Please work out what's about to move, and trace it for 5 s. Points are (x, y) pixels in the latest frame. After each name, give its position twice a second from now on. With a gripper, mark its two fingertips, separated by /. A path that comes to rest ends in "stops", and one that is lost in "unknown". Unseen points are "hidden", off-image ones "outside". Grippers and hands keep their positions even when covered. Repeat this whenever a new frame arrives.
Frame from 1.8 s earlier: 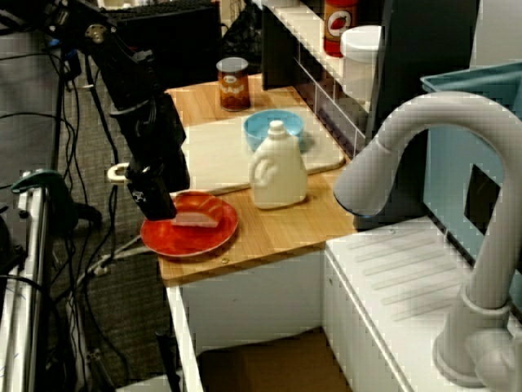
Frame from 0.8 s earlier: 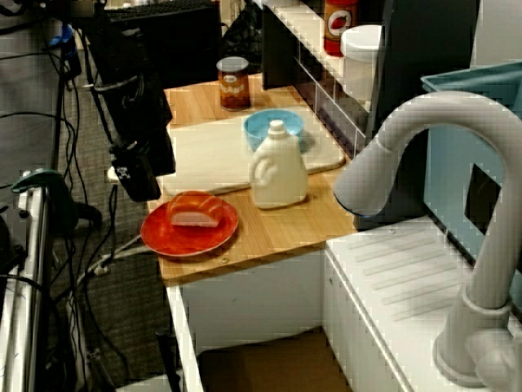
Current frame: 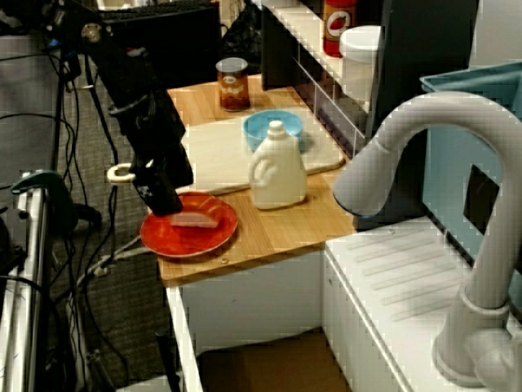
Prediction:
salmon sushi toy: (195, 210) (196, 213) (199, 213) (199, 213) (199, 193) (204, 168) (212, 145) (217, 140) (211, 142) (205, 145) (205, 145)
black robot gripper: (170, 213)/(184, 183) (178, 223)/(192, 193) (186, 225)/(196, 199) (189, 224)/(197, 200) (186, 203)/(195, 180) (193, 179)/(201, 157) (203, 155)/(209, 135) (208, 151)/(214, 131) (207, 148)/(212, 127) (206, 143)/(212, 121) (213, 134)/(217, 112)

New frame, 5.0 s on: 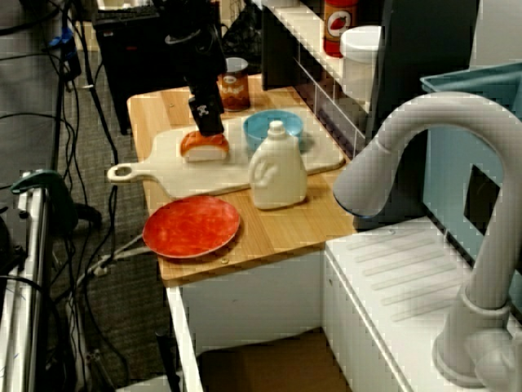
salmon sushi toy: (205, 145) (205, 145) (205, 145) (205, 145) (205, 145) (205, 145) (205, 145) (202, 145) (195, 145) (190, 145) (188, 146)
light blue bowl: (273, 132) (273, 132) (273, 132) (273, 132) (273, 132) (273, 133) (270, 137) (260, 139) (246, 138) (242, 126) (243, 112)
black robot gripper: (213, 134)/(217, 112) (221, 119)/(224, 99) (234, 109)/(228, 93) (253, 108)/(231, 99) (263, 122)/(241, 110) (265, 135)/(246, 122) (258, 138)/(246, 130) (249, 138)/(240, 132) (238, 134)/(229, 128) (233, 123)/(225, 117) (234, 109)/(225, 104)

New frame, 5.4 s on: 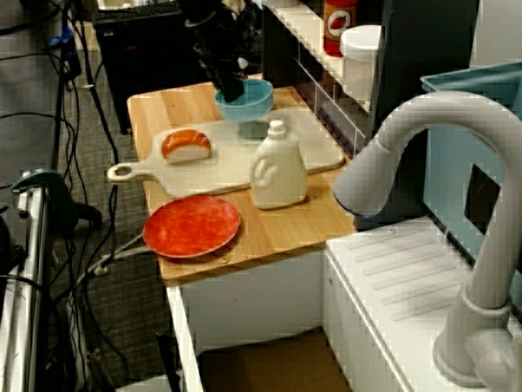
light blue bowl: (244, 100) (240, 100) (233, 107) (229, 118) (229, 122) stops
black robot gripper: (234, 99)/(226, 93) (230, 99)/(222, 93) (224, 105)/(216, 100) (222, 112)/(210, 104) (224, 111)/(209, 103) (226, 109)/(209, 101) (221, 99)/(208, 92) (205, 95)/(201, 83) (186, 102)/(190, 86) (175, 116)/(183, 99) (169, 135)/(178, 115)

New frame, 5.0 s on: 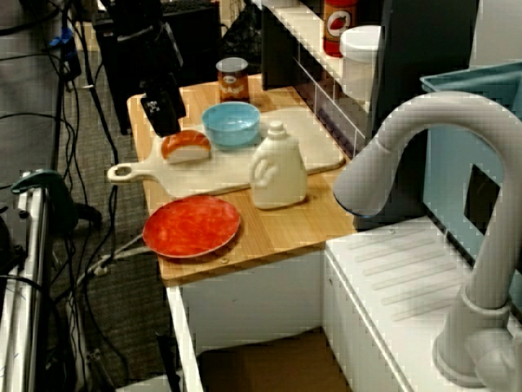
salmon sushi toy: (186, 146) (186, 146) (186, 146) (186, 146) (185, 143) (183, 136) (181, 128) (194, 92) (224, 90) (244, 91) (233, 100)
black robot gripper: (169, 135)/(178, 115) (166, 142)/(175, 121) (169, 141)/(176, 119) (179, 142)/(183, 120) (188, 149)/(191, 128) (186, 139)/(189, 121) (184, 128)/(188, 113) (197, 90)/(199, 77) (228, 88)/(228, 76) (252, 89)/(246, 78) (239, 99)/(233, 87)

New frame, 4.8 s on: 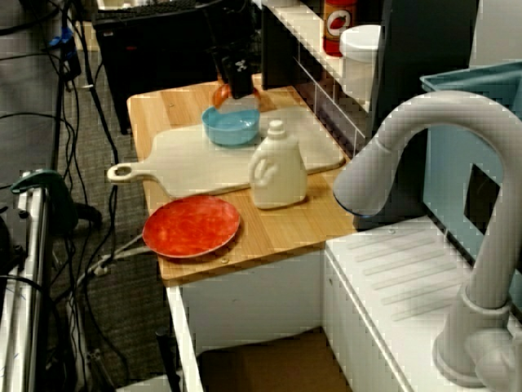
salmon sushi toy: (237, 96) (228, 105) (229, 111) (231, 118) stops
black robot gripper: (243, 96)/(237, 83) (234, 104)/(227, 91) (226, 100)/(220, 88) (219, 94)/(213, 82) (210, 87)/(209, 74) (201, 77)/(208, 62) (197, 69)/(207, 52) (195, 65)/(206, 49) (193, 74)/(204, 56) (190, 83)/(200, 63) (188, 83)/(198, 64)

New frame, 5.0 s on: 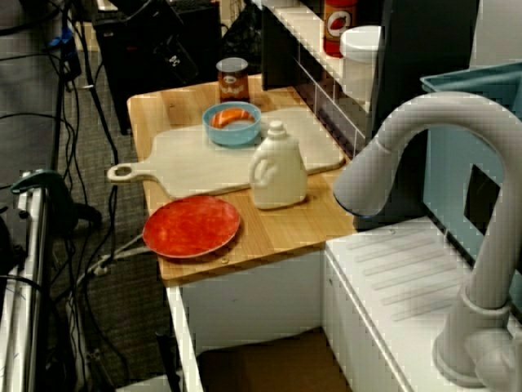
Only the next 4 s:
orange can with grey lid: (233, 84) (233, 84) (234, 84) (235, 84) (239, 82) (248, 80) stops
black robot gripper: (188, 83)/(198, 64) (198, 84)/(208, 64) (212, 93)/(220, 72) (214, 94)/(222, 72) (220, 91)/(227, 71) (229, 87)/(236, 66) (229, 88)/(237, 67) (219, 89)/(227, 68) (209, 87)/(217, 66)

